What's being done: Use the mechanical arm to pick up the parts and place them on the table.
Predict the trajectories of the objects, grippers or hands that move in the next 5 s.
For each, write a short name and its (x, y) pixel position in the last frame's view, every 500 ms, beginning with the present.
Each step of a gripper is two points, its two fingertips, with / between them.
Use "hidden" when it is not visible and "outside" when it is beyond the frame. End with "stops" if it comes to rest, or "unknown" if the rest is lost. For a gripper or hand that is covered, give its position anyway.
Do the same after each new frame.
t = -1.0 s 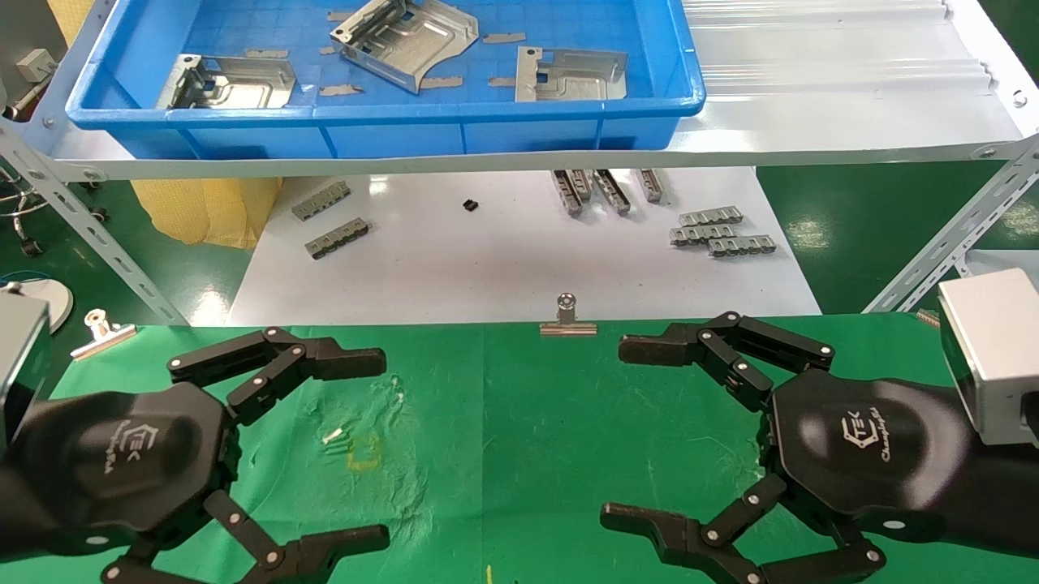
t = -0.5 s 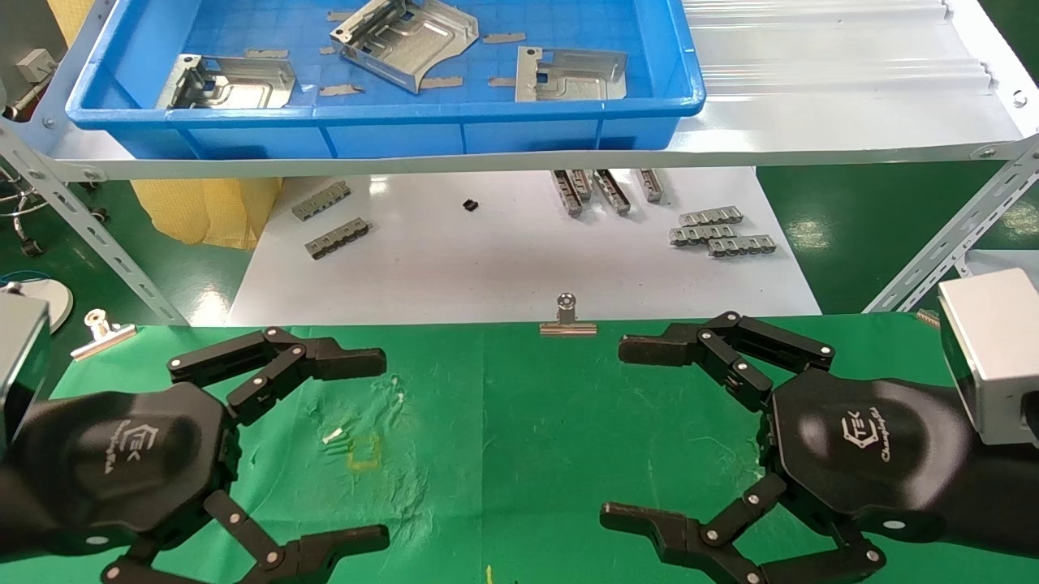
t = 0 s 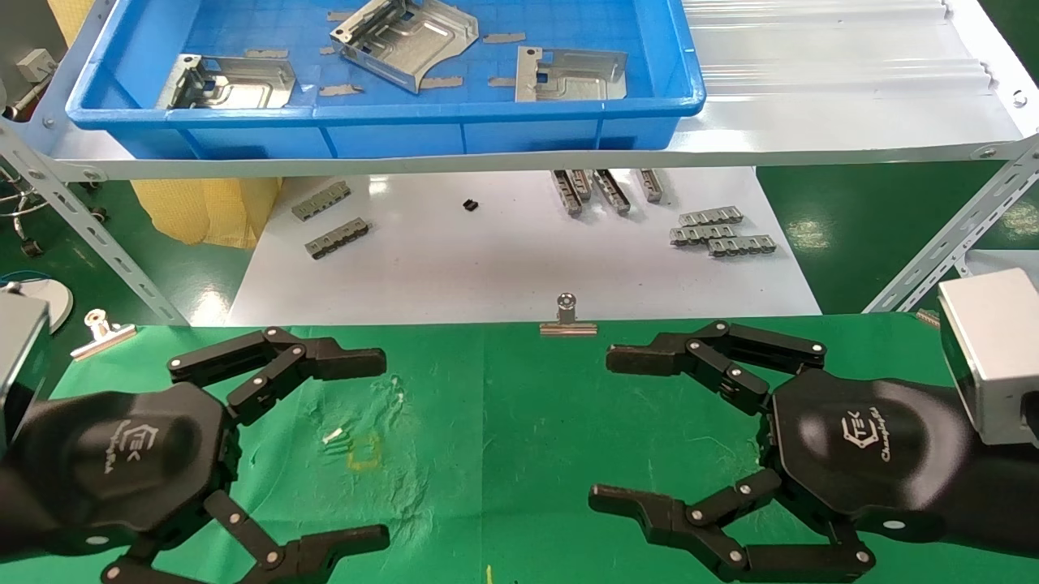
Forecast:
stamped metal bracket plate: (404, 41) (404, 41) (404, 41) (404, 41) (404, 41) (404, 41) (405, 41) (408, 31) (402, 79) (376, 236) (349, 394)
robot's left gripper: (405, 522)/(400, 377) (405, 522)/(400, 377) (407, 502)/(399, 361) (433, 211)/(399, 119) (442, 12)/outside (434, 19)/outside (420, 26)/outside (407, 22)/(384, 8) outside (417, 21)/(411, 8) (377, 308)/(377, 295)
robot's right gripper: (690, 473)/(687, 359) (675, 444)/(674, 378) (668, 419)/(668, 399) (668, 412)/(668, 405) (668, 412)/(668, 406) (668, 414)/(668, 404) (670, 431)/(670, 388) (683, 462)/(682, 366) (697, 482)/(692, 354) stops

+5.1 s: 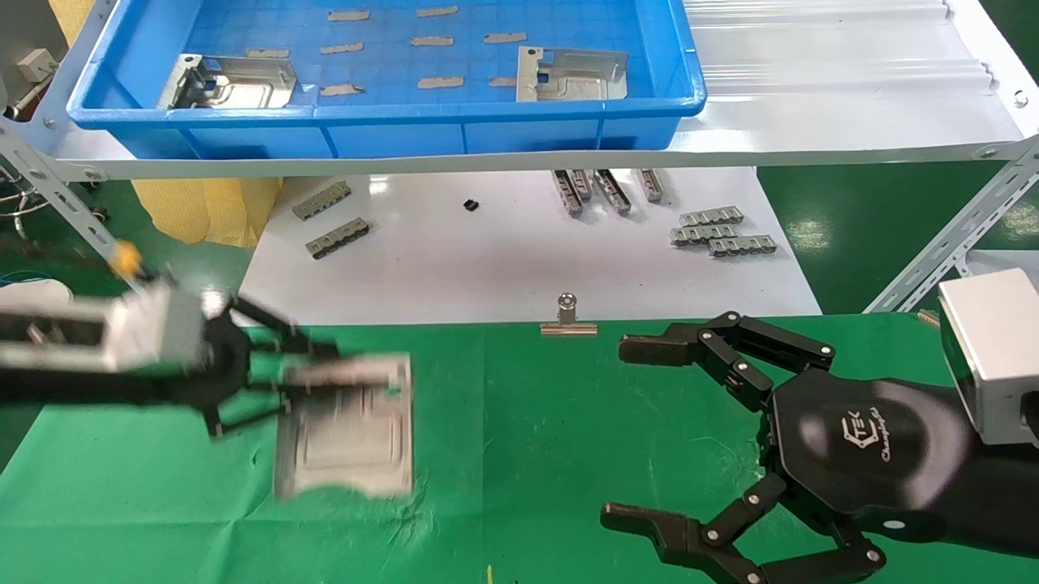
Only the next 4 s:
stamped metal bracket plate: (344, 425) (352, 469) (372, 451) stops
robot's left gripper: (377, 355)/(377, 343) (382, 419)/(384, 408) (381, 385)/(380, 367) (377, 377)/(366, 336) (382, 381)/(365, 317) (391, 379)/(371, 304) (396, 395)/(378, 307) (402, 460)/(390, 341) (406, 539)/(402, 386)

